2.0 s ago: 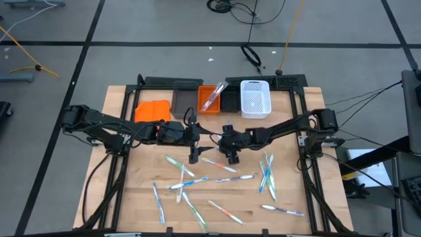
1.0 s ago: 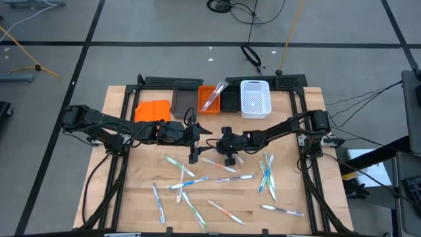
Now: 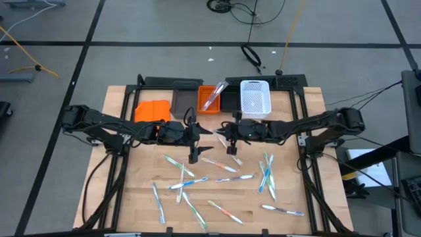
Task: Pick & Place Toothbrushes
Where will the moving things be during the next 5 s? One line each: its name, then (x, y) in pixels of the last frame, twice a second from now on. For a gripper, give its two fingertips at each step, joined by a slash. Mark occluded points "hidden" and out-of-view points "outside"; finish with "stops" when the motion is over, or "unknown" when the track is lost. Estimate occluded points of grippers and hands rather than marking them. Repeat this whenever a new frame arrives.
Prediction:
blue toothbrush: (223, 135) (223, 129) (223, 129) (222, 131) (220, 133) (220, 133) (220, 134) (219, 135) (217, 134) (211, 130) (195, 115)
robot's left gripper: (213, 133)/(214, 147) (213, 133)/(214, 147) (214, 132)/(215, 145) (218, 129)/(219, 143) (225, 132)/(226, 146) (229, 134)/(230, 145) (229, 138)/(229, 142) (229, 141)/(229, 141) (229, 141)/(229, 141) (222, 132)/(222, 133) (202, 112)/(202, 112)
robot's right gripper: (217, 131)/(218, 131) (217, 126)/(217, 125) (215, 127)/(215, 126) (215, 130)/(216, 129) (214, 131)/(214, 130) (213, 131)/(214, 131) (213, 132)/(213, 131) (213, 135)/(213, 133) (213, 142)/(214, 130) (222, 148)/(222, 133) (223, 152)/(222, 138)

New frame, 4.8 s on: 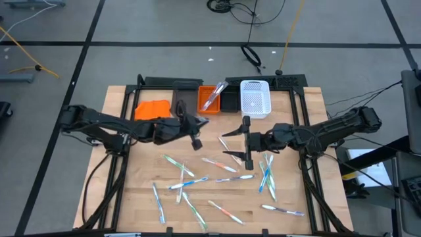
blue toothbrush: (199, 121) (188, 105) (182, 99) (175, 92) (180, 97) (184, 100) (185, 102) stops
robot's left gripper: (208, 119)/(208, 119) (195, 102)/(195, 103) (185, 93)/(185, 93) (180, 92)/(180, 92) (180, 95)/(180, 95) (182, 100)/(182, 100) (180, 100)/(181, 101) (177, 97)/(182, 100) (179, 99)/(184, 103) (181, 115)/(184, 121) (178, 145)/(178, 152)

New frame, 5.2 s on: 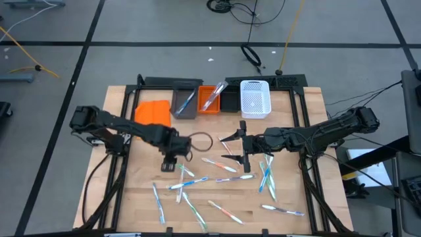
green toothbrush: (179, 165) (179, 165) (179, 165) (179, 165) (180, 164) (180, 163) (187, 152) (195, 146) (201, 142) (208, 138) (210, 140)
robot's left gripper: (175, 153)/(174, 161) (176, 159)/(175, 167) (174, 160)/(173, 168) (175, 159)/(174, 166) (175, 162)/(175, 162) (174, 162)/(174, 162) (183, 151)/(183, 151) (195, 145)/(195, 145) (204, 140)/(204, 140) (214, 143)/(214, 143) (214, 144)/(214, 144)
robot's right gripper: (222, 155)/(221, 141) (222, 155)/(221, 141) (222, 155)/(221, 141) (222, 155)/(221, 142) (222, 155)/(221, 142) (222, 155)/(221, 142) (222, 156)/(221, 142) (222, 156)/(221, 142) (219, 155)/(219, 141) (212, 152)/(212, 138) (212, 146)/(213, 132)

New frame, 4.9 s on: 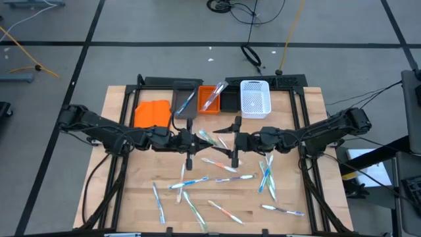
green toothbrush: (210, 140) (213, 141) (215, 141) (223, 135) (232, 119) (245, 93) (254, 89) (254, 93) (255, 97) (251, 103) (251, 103)
robot's left gripper: (214, 144)/(214, 144) (217, 142)/(217, 142) (218, 141)/(218, 142) (217, 136)/(218, 143) (214, 137)/(216, 147) (214, 142)/(215, 151) stops
robot's right gripper: (212, 146)/(213, 133) (212, 145)/(212, 138) (212, 141)/(212, 140) (217, 137)/(218, 136) (230, 115)/(230, 115) (247, 91)/(247, 91) (256, 87)/(256, 87) (257, 91)/(257, 91) (256, 93)/(259, 92) (252, 96)/(257, 93) (248, 124)/(251, 120)

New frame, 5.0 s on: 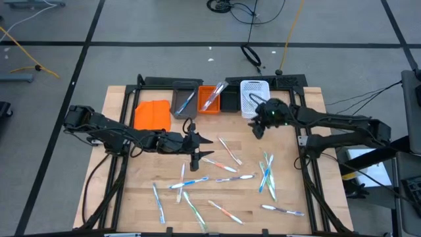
blue toothbrush: (266, 173) (266, 173) (266, 173) (266, 173) (266, 173) (265, 174) (268, 173) (270, 172) (265, 166) (255, 159) (245, 151)
green toothbrush: (268, 182) (268, 182) (268, 182) (268, 182) (268, 182) (269, 181) (274, 177) (278, 173) stops
robot's right gripper: (248, 124)/(251, 120) (255, 144)/(258, 140) (261, 156)/(265, 154) (268, 161)/(272, 158) (271, 162)/(276, 160) (266, 163)/(270, 161) (266, 163)/(267, 162) (264, 162)/(264, 162) (263, 161)/(264, 160) (251, 155)/(251, 154) (245, 143)/(245, 143)

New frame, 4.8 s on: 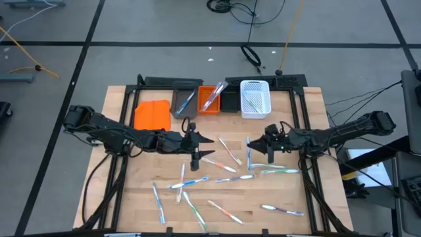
blue toothbrush: (249, 154) (240, 147) (231, 142) (223, 140) (217, 138) (217, 138) (213, 133) (202, 115) (190, 95) (183, 83) (182, 84)
robot's left gripper: (214, 142)/(215, 150) (216, 140)/(217, 149) (216, 139)/(218, 148) (217, 134)/(218, 143) (218, 135)/(219, 144) (219, 140)/(219, 141) (216, 138)/(216, 138) (202, 118)/(202, 118) (192, 97)/(192, 97) (182, 83)/(182, 84) (182, 87)/(183, 88)
robot's right gripper: (247, 145)/(247, 145) (241, 140)/(241, 139) (233, 135)/(233, 135) (223, 136)/(223, 136) (217, 134)/(217, 133) (217, 134)/(217, 134) (217, 136)/(217, 134) (217, 140)/(217, 134) (218, 147)/(217, 140) (218, 150)/(218, 144) (218, 150)/(218, 144)

